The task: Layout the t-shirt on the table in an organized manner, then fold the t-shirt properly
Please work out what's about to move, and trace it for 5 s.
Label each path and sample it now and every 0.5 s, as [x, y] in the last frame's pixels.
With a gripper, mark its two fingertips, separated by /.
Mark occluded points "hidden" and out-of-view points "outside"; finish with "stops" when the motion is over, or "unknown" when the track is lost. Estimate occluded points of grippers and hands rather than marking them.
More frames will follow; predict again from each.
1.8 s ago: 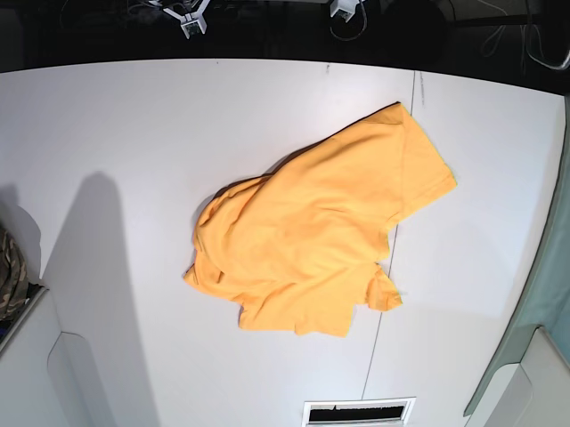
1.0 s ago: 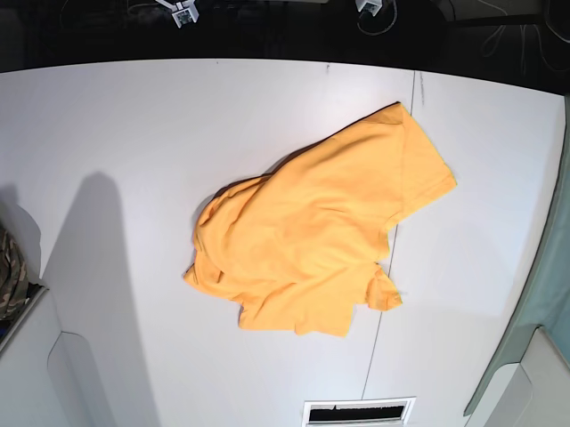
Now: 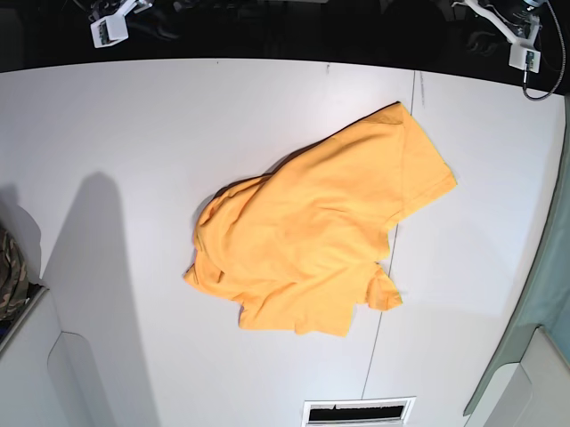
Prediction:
orange t-shirt: [316, 227] [316, 227] [316, 227] [316, 227] [325, 233] [367, 267] [395, 289] [385, 289] [362, 279] [370, 274] [331, 272]
robot's left gripper: [471, 56]/[459, 53] [508, 172]/[485, 164] [441, 257]/[418, 249] [389, 258]/[368, 253] [375, 250]/[355, 244] [404, 302]/[403, 301] [473, 400]/[472, 400] [424, 387]/[423, 386] [384, 328]/[383, 327] [413, 363]/[411, 362] [447, 384]/[446, 383]
robot's right gripper: [183, 23]/[180, 24] [195, 155]/[175, 161] [226, 223]/[201, 223] [224, 221]/[200, 219] [217, 222]/[193, 220] [218, 219]/[195, 217] [220, 220]/[197, 217] [287, 261]/[261, 263] [306, 256]/[283, 260] [305, 240]/[304, 240] [216, 232]/[215, 232]

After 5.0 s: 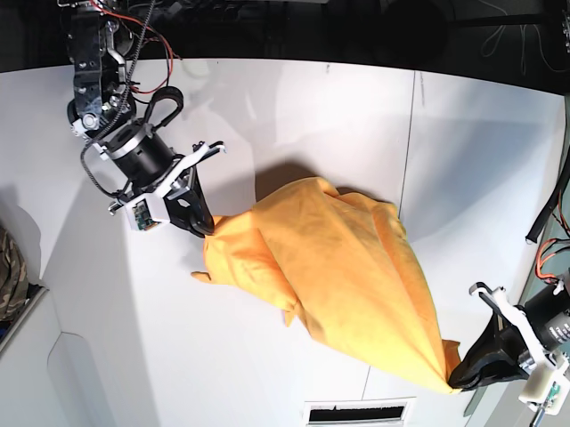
orange t-shirt: [331, 272] [308, 262] [295, 248] [296, 235] [296, 235] [289, 239] [271, 248] [271, 242] [281, 232] [281, 229] [254, 240]
robot's left gripper: [447, 384]/[446, 383] [535, 421]/[534, 420] [490, 317]/[478, 315] [488, 278]/[473, 275] [458, 235]/[441, 235] [428, 222]/[426, 222] [488, 296]/[487, 295] [458, 209]/[457, 208] [442, 169]/[440, 168] [444, 169]/[443, 168] [473, 227]/[472, 226]
robot's right gripper: [216, 232]/[215, 232] [65, 278]/[64, 278] [168, 280]/[157, 280] [134, 225]/[115, 221] [190, 166]/[163, 165] [197, 162]/[196, 162] [53, 262]/[52, 262] [92, 214]/[63, 205] [194, 152]/[165, 146] [198, 175]/[195, 174] [60, 240]/[59, 240]

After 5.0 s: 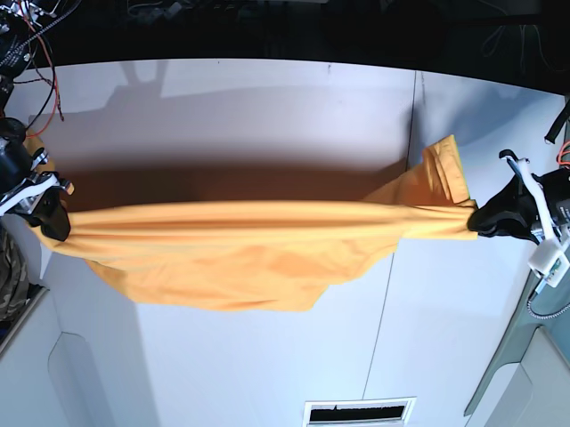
orange t-shirt: [254, 240] [256, 232] [259, 224] [261, 216] [261, 217] [269, 218] [282, 211] [284, 208] [284, 207] [285, 204] [278, 201]
robot's left gripper: [473, 227]/[472, 226] [455, 196]/[454, 194] [484, 242]/[468, 230] [466, 269]/[444, 259] [392, 286]/[371, 277] [380, 264]/[379, 264] [426, 274]/[425, 274] [422, 270]/[407, 265] [450, 277]/[435, 271] [441, 232]/[425, 226] [448, 230]/[433, 224]
robot's right gripper: [60, 240]/[59, 240] [116, 244]/[94, 237] [156, 147]/[134, 142] [206, 164]/[184, 159] [232, 152]/[209, 151] [208, 153]/[207, 153] [115, 154]/[112, 154] [121, 111]/[105, 107] [124, 130]/[102, 122] [154, 144]/[153, 144] [90, 137]/[76, 133]

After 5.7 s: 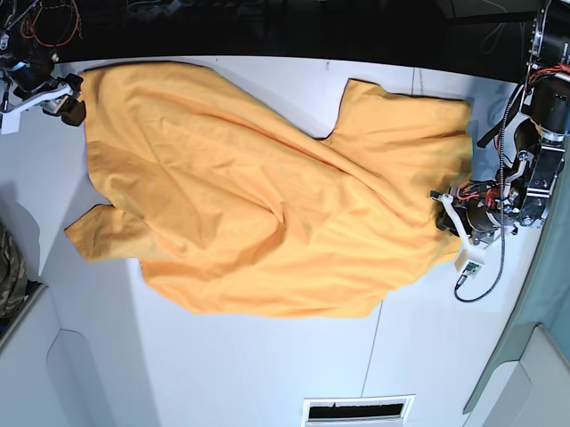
orange t-shirt: [267, 197] [268, 197] [273, 202] [283, 206] [283, 206] [283, 206] [283, 206] [283, 206] [277, 203] [269, 196] [265, 194]
robot's left gripper: [440, 219]/[426, 211] [432, 220]/[418, 211] [431, 200]/[417, 192] [430, 199]/[417, 190] [430, 199]/[416, 189] [429, 199]/[415, 189] [429, 199]/[415, 189] [429, 199]/[415, 189] [427, 195]/[419, 189] stops
robot's right gripper: [78, 128]/[61, 120] [121, 129]/[118, 128] [140, 202]/[139, 202] [237, 189]/[209, 192] [165, 147]/[142, 142] [204, 131]/[192, 130] [205, 137]/[195, 136] [200, 143]/[195, 142] [102, 139]/[102, 139] [69, 118]/[53, 110] [129, 183]/[111, 177]

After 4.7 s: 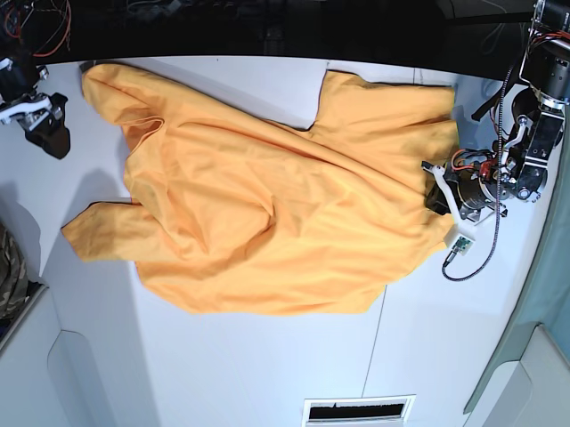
orange t-shirt: [265, 194] [265, 194] [265, 194] [258, 183] [258, 184] [258, 185] [256, 185] stops
robot's left gripper: [425, 193]/[417, 188] [424, 193]/[417, 188] [424, 193]/[417, 188] [449, 186]/[442, 180] [445, 182]/[438, 176] [439, 173]/[432, 167] [439, 148]/[433, 141] [446, 146]/[441, 141] [447, 142]/[442, 138] [445, 142]/[441, 138] [446, 137]/[444, 135]
robot's right gripper: [63, 156]/[48, 147] [158, 173]/[140, 165] [173, 179]/[161, 172] [73, 183]/[72, 183] [65, 208]/[51, 197] [91, 250]/[73, 237] [92, 233]/[76, 218] [99, 228]/[99, 227] [52, 202]/[42, 192] [101, 277]/[85, 266] [156, 273]/[156, 273]

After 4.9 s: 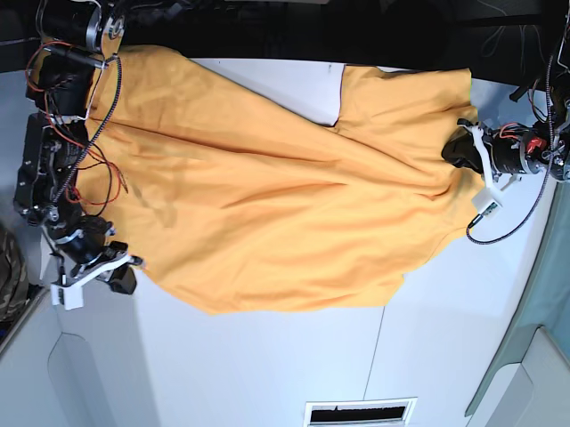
orange t-shirt: [252, 183] [260, 185] [268, 187] [274, 189] [271, 188] [264, 187] [265, 189] [275, 193] [281, 196] [279, 196] [274, 199]
robot's left gripper: [446, 139]/[442, 136] [456, 150]/[455, 149] [472, 203]/[471, 202] [400, 243]/[399, 243] [386, 245]/[385, 244] [422, 264]/[409, 258] [357, 149]/[351, 143] [366, 135]/[360, 129] [433, 217]/[428, 214] [367, 217]/[357, 211] [420, 222]/[410, 216]
robot's right gripper: [132, 295]/[130, 294] [125, 239]/[125, 239] [137, 182]/[137, 182] [166, 186]/[166, 186] [198, 259]/[198, 259] [186, 251]/[185, 252] [169, 247]/[168, 247] [158, 243]/[158, 243] [137, 203]/[137, 203] [123, 191]/[123, 191] [152, 254]/[152, 254]

